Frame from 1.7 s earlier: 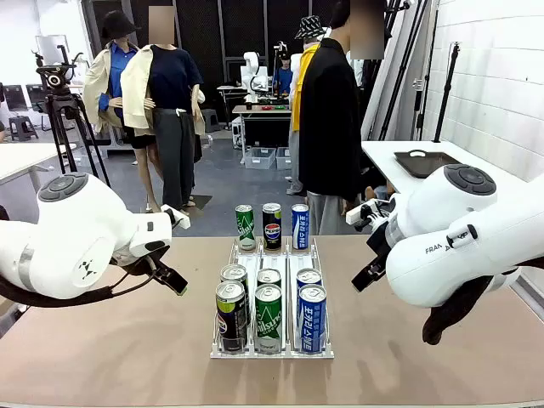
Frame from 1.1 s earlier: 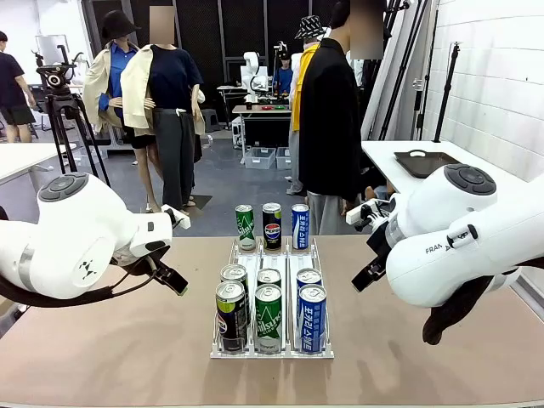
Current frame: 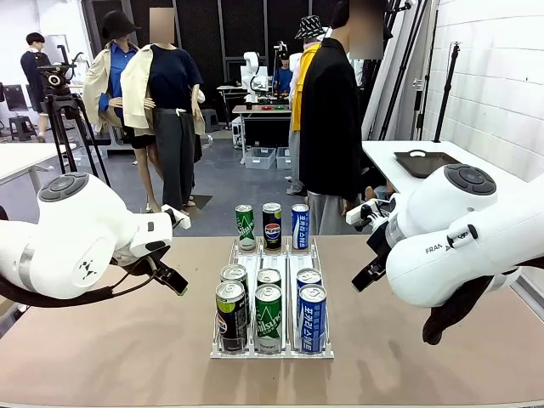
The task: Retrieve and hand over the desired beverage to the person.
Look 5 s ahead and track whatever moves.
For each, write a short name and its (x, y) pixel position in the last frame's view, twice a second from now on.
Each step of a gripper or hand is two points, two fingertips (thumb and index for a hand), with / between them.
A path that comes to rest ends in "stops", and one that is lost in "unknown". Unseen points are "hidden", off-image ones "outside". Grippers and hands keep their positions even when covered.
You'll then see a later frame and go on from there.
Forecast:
dark rectangular tray: (429, 165) hidden hidden hidden (429, 161) (408, 151) (355, 150) (297, 161) (281, 181) (277, 192) (273, 194)
hand on the left: (352, 210)/(345, 214) (372, 190)/(369, 196) (393, 170)/(394, 177) (413, 150)/(418, 159) (436, 152)/(441, 161) (394, 142)/(395, 157) (322, 139)/(316, 157) (258, 150)/(246, 168) (244, 171)/(227, 185) (240, 183)/(222, 197) (235, 184)/(217, 201)
hand on the right: outside outside outside outside outside (408, 128)/(410, 139) (382, 129)/(388, 143) (348, 150)/(346, 164) (336, 166)/(338, 182) (327, 178)/(332, 194) (323, 178)/(329, 195)
robot's left gripper: (182, 292)/(156, 275) (182, 292)/(156, 275) (173, 268)/(148, 254) (157, 220)/(135, 219) (127, 211)/(112, 223) (81, 184)/(75, 208) (57, 190)/(53, 217) (44, 192)/(45, 220) stops
robot's right gripper: (383, 269)/(357, 288) (384, 268)/(357, 286) (395, 245)/(367, 261) (413, 220)/(383, 223) (445, 204)/(424, 190) (490, 207)/(481, 183) (525, 221)/(524, 193) (530, 226)/(539, 196) stops

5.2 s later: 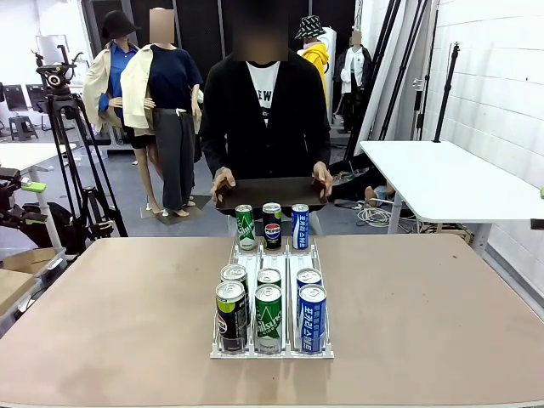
blue Pocari Sweat can: (300, 227) (300, 227) (300, 227) (300, 227) (301, 226) (301, 205) (301, 180) (302, 167) (302, 155) stops
hand on the left: (233, 184)/(216, 201) (227, 186)/(216, 199) (221, 193)/(220, 201) stops
hand on the right: (321, 178)/(328, 195) (323, 179)/(329, 196) (326, 181)/(329, 199) (309, 181)/(332, 192) (296, 210)/(318, 220) (289, 201)/(312, 209) (288, 175)/(311, 180) (288, 162)/(311, 166) (288, 150)/(312, 152) (288, 143)/(312, 145) (288, 146)/(312, 147)

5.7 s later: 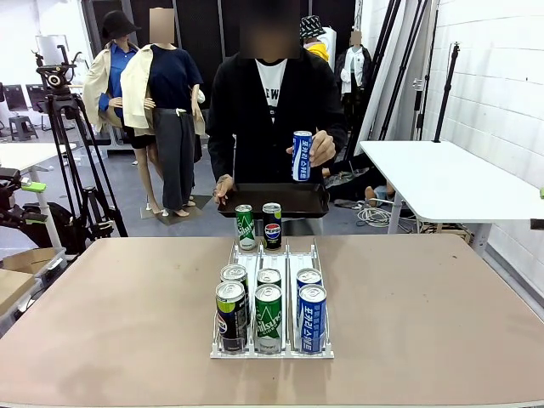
blue Pocari Sweat can: (302, 156) (303, 179) (302, 213) (301, 226) stops
hand on the right: (287, 150)/(312, 150) (290, 175)/(313, 174) (290, 207)/(313, 207) (297, 214)/(315, 216) (310, 204)/(320, 210) (322, 195)/(325, 204) (324, 193)/(326, 202) (326, 192)/(326, 202) stops
robot's right gripper: (530, 224)/(541, 195) (531, 224)/(541, 195) (531, 224)/(541, 195) (531, 224)/(541, 195) (531, 224)/(541, 195) (531, 224)/(541, 195) (516, 222)/(522, 193) (481, 228)/(481, 200) (455, 227)/(450, 203) (435, 236)/(422, 221) (404, 246)/(382, 243)

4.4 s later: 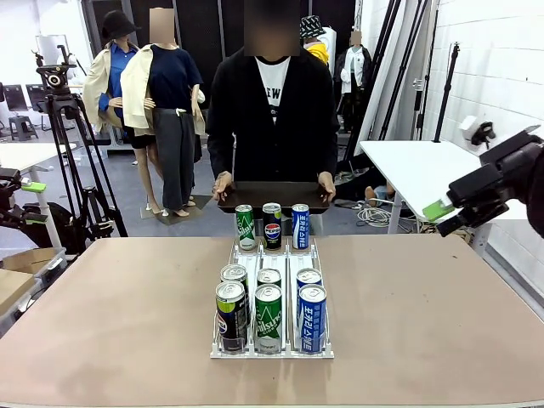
robot's right gripper: (441, 232)/(428, 215) (410, 245)/(390, 240) (380, 253)/(354, 258) (352, 254)/(322, 267) (341, 254)/(310, 275) (338, 263)/(303, 285) (336, 268)/(297, 287) (342, 281)/(300, 295) (343, 291)/(301, 303) (339, 296)/(296, 306) (338, 302)/(295, 311)

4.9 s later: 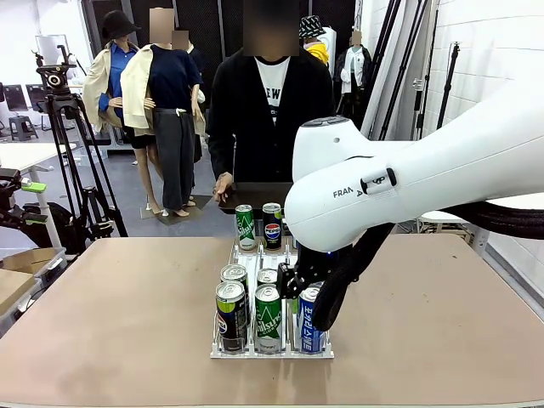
blue Pocari Sweat can: (312, 320) (312, 320) (312, 320) (312, 320) (313, 320) (313, 317) (311, 306) (299, 268) (322, 215) (362, 190) (400, 168)
blue Pocari Sweat can: (309, 300) (309, 300) (309, 300) (309, 300) (309, 300) (309, 302) (309, 311) (310, 319) stops
robot's right gripper: (338, 301)/(295, 310) (337, 303)/(295, 312) (332, 306)/(297, 312) (326, 308)/(301, 312) (326, 308)/(301, 313) (326, 307)/(301, 312) (324, 290)/(297, 296) (314, 255)/(286, 261) (335, 201)/(307, 206) (382, 170)/(356, 173) (415, 156)/(390, 157)

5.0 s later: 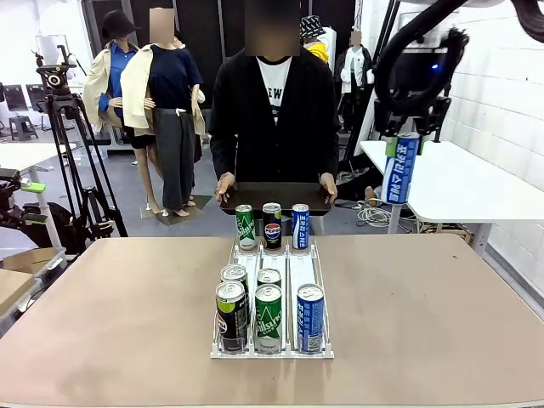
dark rectangular tray: (275, 198) (275, 198) (275, 198) (275, 198) (275, 198) (275, 198) (277, 176) (281, 183) (281, 197) (278, 216) (276, 231)
blue Pocari Sweat can: (400, 168) (443, 169) (447, 177) (446, 183) stops
hand on the left: (222, 192)/(221, 201) (222, 192)/(221, 201) (222, 192)/(221, 201) (222, 192)/(221, 201) (222, 192)/(221, 201) (222, 192)/(221, 201) (224, 165)/(216, 181) (215, 170)/(208, 186) (207, 183)/(199, 199) (199, 202)/(190, 218) (193, 217)/(182, 233)
hand on the right: (332, 193)/(331, 202) (332, 193)/(331, 202) (332, 193)/(331, 202) (332, 193)/(331, 202) (333, 193)/(332, 202) (333, 193)/(332, 202) (335, 167)/(337, 180) (350, 173)/(352, 187) (358, 186)/(360, 200) (362, 203)/(363, 218) (365, 217)/(365, 232)
robot's right gripper: (415, 156)/(390, 157) (460, 156)/(435, 157) (466, 166)/(441, 165) (465, 171)/(441, 170) stops

